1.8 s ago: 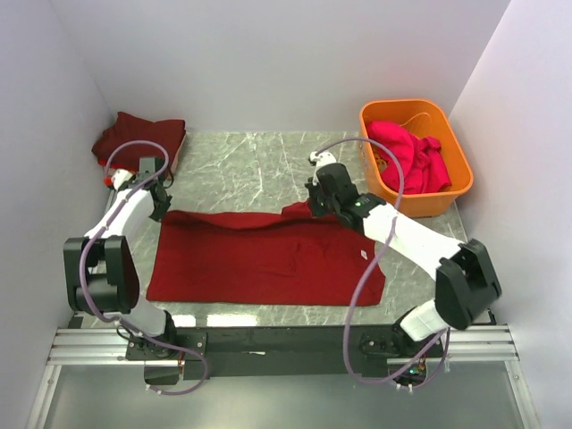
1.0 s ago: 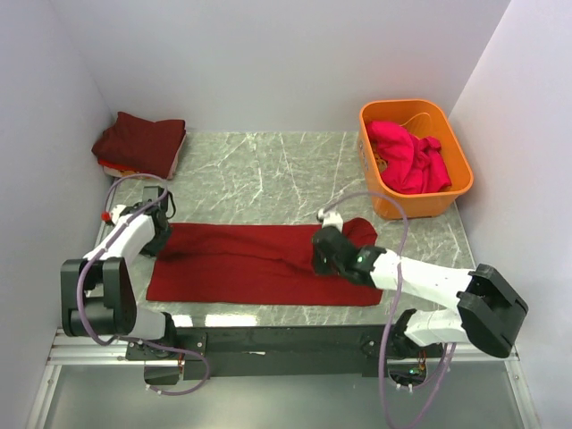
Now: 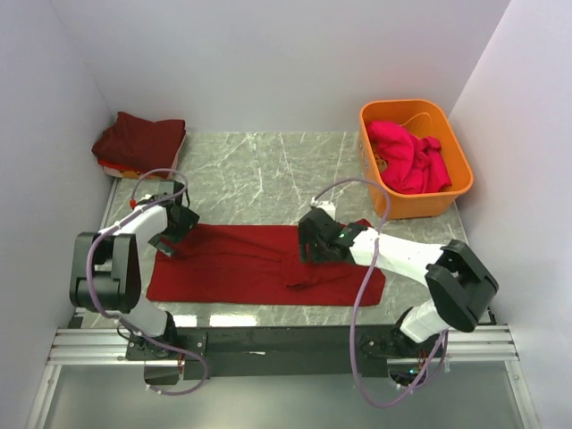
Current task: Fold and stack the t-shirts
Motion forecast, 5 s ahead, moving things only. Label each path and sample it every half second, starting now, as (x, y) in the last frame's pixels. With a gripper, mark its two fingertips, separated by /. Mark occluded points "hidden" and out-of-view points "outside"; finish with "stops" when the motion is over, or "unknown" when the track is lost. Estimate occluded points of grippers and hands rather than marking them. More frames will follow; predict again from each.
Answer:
dark red t-shirt: (265, 265) (262, 265) (262, 265) (266, 261) (269, 251) (266, 247) (265, 246) (266, 242) (282, 229) stops
robot's left gripper: (174, 251)/(192, 228) (170, 250)/(187, 226) (170, 250)/(187, 226) (171, 250)/(188, 227) (188, 268)/(208, 245) (196, 302)/(222, 281) (230, 287)/(259, 279) (245, 288)/(274, 286) (291, 273)/(318, 268) (274, 261)/(302, 261) (228, 309)/(250, 303)
robot's right gripper: (303, 256)/(325, 254) (325, 293)/(347, 293) (322, 273)/(346, 278) (316, 247)/(338, 252) (312, 206)/(333, 208) (296, 173)/(316, 171) (310, 223)/(333, 226) (299, 208)/(321, 209) (284, 178)/(306, 178) (293, 160)/(317, 161) (320, 245)/(343, 249)

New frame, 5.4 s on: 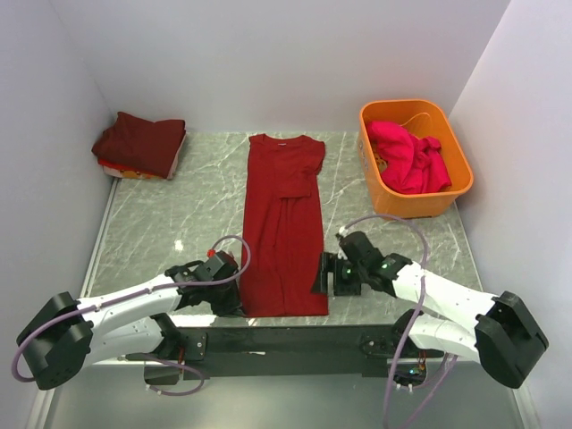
dark red t-shirt: (284, 229) (284, 229) (284, 231) (285, 212) (284, 200) (285, 195) (285, 194) (285, 194) (285, 194) (285, 194) (283, 208)
robot's left gripper: (244, 314)/(245, 313) (246, 311)/(246, 311) (246, 311)/(246, 311) (252, 268)/(252, 268) (251, 216)/(251, 216) (255, 201)/(255, 201) (244, 201)/(266, 191) (235, 212)/(260, 201) (233, 251)/(251, 241) (247, 246)/(250, 245) (246, 257)/(246, 257)
robot's right gripper: (312, 291)/(333, 293) (317, 310)/(325, 311) (319, 315)/(319, 315) (318, 268)/(318, 268) (315, 220)/(315, 220) (318, 205)/(318, 205) (310, 196)/(322, 199) (311, 207)/(329, 211) (316, 243)/(326, 246) (316, 245)/(322, 247) (318, 256)/(318, 256)

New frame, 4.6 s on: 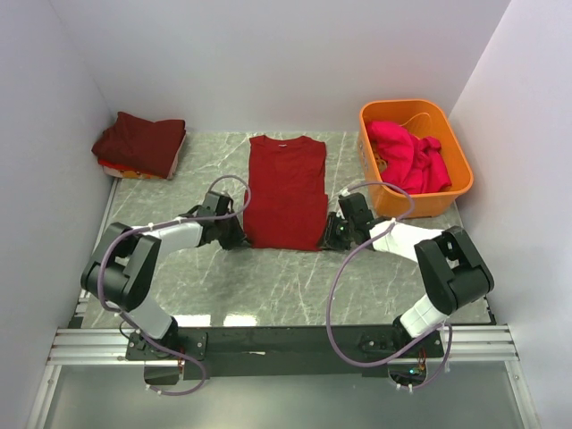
dark red t-shirt: (285, 194) (283, 211) (282, 208) (282, 195) (282, 189) (282, 185) (282, 185) (282, 185) (283, 185) (250, 181) (187, 157)
robot's left gripper: (250, 244)/(250, 244) (245, 264)/(245, 264) (239, 237)/(239, 237) (235, 179)/(235, 179) (243, 154)/(243, 154) (237, 155)/(259, 145) (235, 175)/(258, 167) (242, 181)/(260, 177) (259, 179)/(259, 179) (219, 170)/(219, 170) (165, 130)/(165, 130)
robot's right gripper: (317, 246)/(321, 247) (320, 263)/(320, 263) (321, 240)/(321, 240) (316, 189)/(316, 189) (317, 171)/(317, 171) (315, 153)/(328, 160) (310, 164)/(327, 168) (323, 193)/(342, 196) (339, 204)/(359, 206) (345, 203)/(366, 206) (345, 204)/(367, 207)

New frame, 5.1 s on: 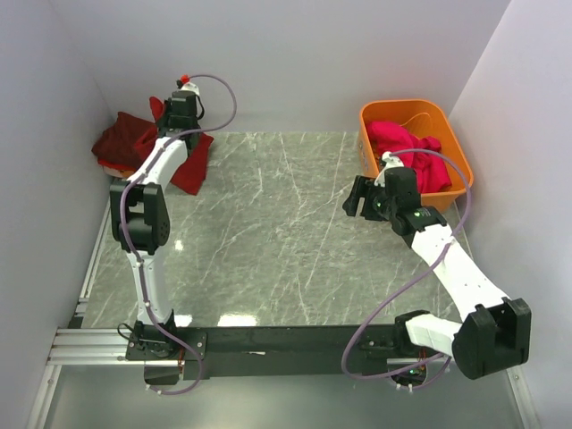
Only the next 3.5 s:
dark red t-shirt: (174, 152) (173, 140) (170, 131) (162, 132) (147, 139) (138, 141) stops
robot's left gripper: (161, 124)/(161, 124) (163, 116)/(163, 116) (160, 98)/(160, 98) (143, 105)/(143, 105) (111, 118)/(111, 118) (93, 122)/(116, 122) (102, 119)/(131, 115) (195, 131)/(223, 120)
robot's right gripper: (345, 205)/(367, 208) (344, 206)/(366, 208) (344, 206)/(367, 208) (344, 208)/(366, 211) (349, 211)/(372, 215) (352, 212)/(375, 217) (352, 210)/(375, 215) (349, 204)/(372, 208)

